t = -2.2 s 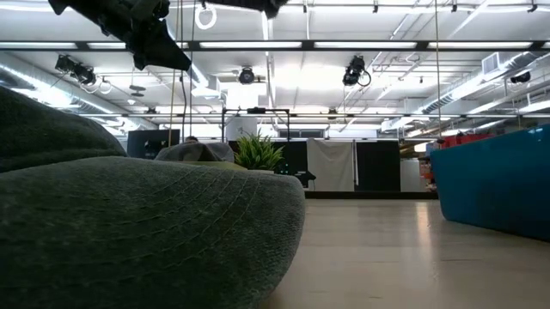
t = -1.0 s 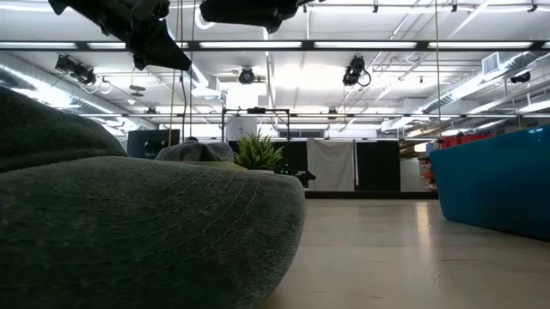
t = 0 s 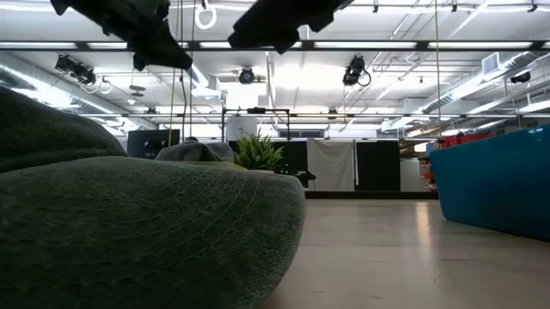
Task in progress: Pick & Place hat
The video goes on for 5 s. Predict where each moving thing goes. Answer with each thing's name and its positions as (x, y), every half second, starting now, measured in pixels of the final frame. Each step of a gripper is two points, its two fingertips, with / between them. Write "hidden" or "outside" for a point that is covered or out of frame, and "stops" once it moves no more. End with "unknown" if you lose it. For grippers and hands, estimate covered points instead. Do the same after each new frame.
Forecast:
dark green baseball cap: (129, 210) (129, 210) (129, 210) (129, 210) (129, 210) (116, 210) (166, 166) (214, 145) (236, 151) (224, 154) (226, 157)
robot's left gripper: (190, 66)/(191, 62) (186, 72)/(187, 69) (165, 32)/(160, 22) (100, 55)/(71, 30) (48, 151)/(0, 138) (22, 223)/(13, 223) (139, 104)/(139, 103) (193, 92)/(193, 91) (198, 64)/(197, 63) (191, 92)/(191, 91) (202, 75)/(202, 74)
robot's right gripper: (237, 30)/(232, 42) (240, 54)/(234, 57) (249, 63)/(244, 70) (253, 49)/(250, 61) (251, 46)/(249, 60) (249, 44)/(247, 57) outside outside (256, 106)/(238, 94) (298, 136)/(273, 119) (272, 129)/(252, 111)

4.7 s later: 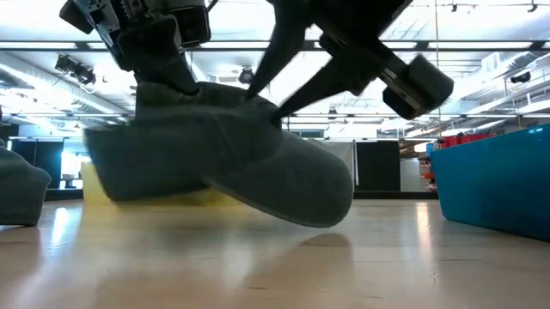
dark green baseball cap: (219, 154) (231, 158) (247, 131) (281, 56) (398, 58) (508, 79) (504, 94) (500, 110) (488, 136) hidden hidden
blue plastic bin: (497, 182) (497, 182) (497, 182) (497, 182) (497, 182) (495, 182) (489, 182) (482, 182) (475, 182) (469, 180) (469, 180)
robot's left gripper: (194, 94)/(194, 93) (207, 65)/(206, 60) (217, 85)/(210, 70) (243, 86)/(239, 72) (242, 90)/(238, 77) (239, 93)/(236, 79) stops
robot's right gripper: (271, 117)/(249, 96) (265, 131)/(257, 124) (244, 89)/(243, 89) (264, 11)/(263, 11) outside outside outside (520, 108)/(520, 108) (454, 131)/(455, 131) (464, 147)/(465, 147) (470, 42)/(464, 55)

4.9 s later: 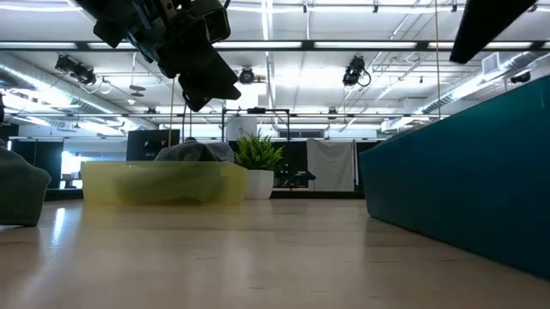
dark green baseball cap: hidden hidden hidden hidden (483, 119) (460, 137) stops
dark green baseball cap: (15, 185) (15, 185) (15, 185) (15, 185) (15, 185) (15, 185) (15, 185) (15, 185) (50, 151) (91, 126) (135, 107)
robot's left gripper: (238, 95)/(234, 81) (238, 95)/(234, 81) (238, 95)/(234, 82) (231, 69)/(226, 54) outside outside outside outside outside (121, 47)/(120, 43) (156, 58)/(155, 56)
robot's right gripper: (462, 49)/(457, 62) (512, 103)/(514, 101) (547, 224)/(547, 224) (520, 92)/(520, 92) (485, 129)/(485, 129) (516, 132)/(511, 135) (432, 74)/(432, 87) (328, 34)/(338, 57) (273, 21)/(288, 41) outside outside

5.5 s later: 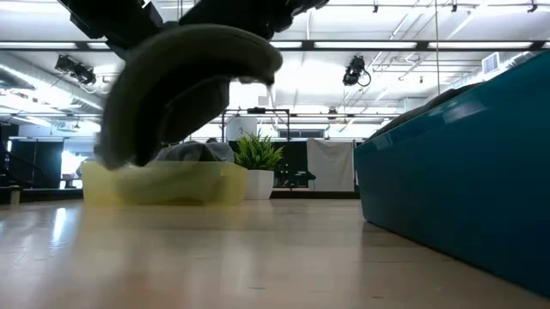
dark green baseball cap: (179, 88) (157, 79) (170, 90) (275, 49) (406, 56) (460, 60) (455, 93) (459, 76) (460, 73) hidden (434, 64)
blue plastic bin: (468, 175) (468, 175) (468, 175) (468, 175) (468, 175) (468, 175) (467, 174) (465, 171) (465, 170) (465, 170) (459, 166)
robot's left gripper: (172, 53)/(171, 51) (173, 53)/(171, 50) (177, 64)/(169, 56) (181, 71)/(165, 53) (167, 90)/(151, 75) stops
robot's right gripper: (185, 26)/(189, 36) (205, 71)/(208, 77) (217, 62)/(217, 62) outside outside outside outside outside outside (506, 202)/(505, 202) (473, 148)/(473, 148)

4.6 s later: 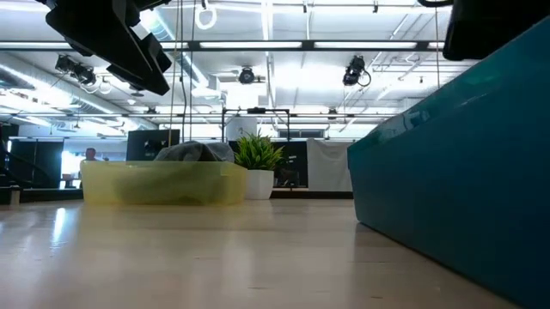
dark green baseball cap: hidden (434, 64) (431, 118) (428, 151) (425, 154) (455, 163) (472, 142) (481, 129) stops
blue plastic bin: (465, 170) (457, 165) (457, 165) (456, 165) (454, 165) (471, 179) (478, 180) stops
robot's left gripper: (165, 90)/(149, 74) (166, 89)/(149, 74) (164, 89)/(147, 74) (163, 89)/(146, 73) (162, 90)/(144, 75) (163, 90)/(146, 74) (163, 19)/outside outside outside (119, 13)/(112, 0) (129, 42)/(117, 29)
robot's right gripper: (505, 219)/(504, 219) (457, 67)/(456, 67) outside (544, 245)/(544, 245) outside (523, 194)/(522, 194) (528, 55)/(518, 67) outside outside (436, 52)/(431, 55) (442, 72)/(438, 75)

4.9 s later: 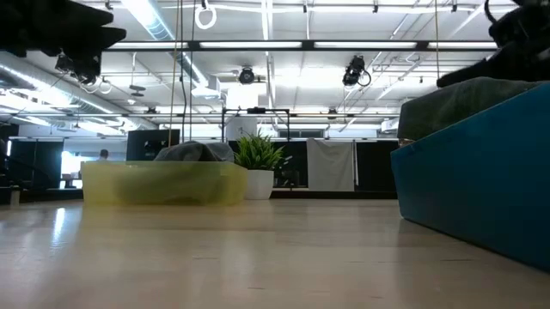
robot's left gripper: (124, 34)/(111, 20) (144, 59)/(137, 49) (147, 83)/(142, 75) stops

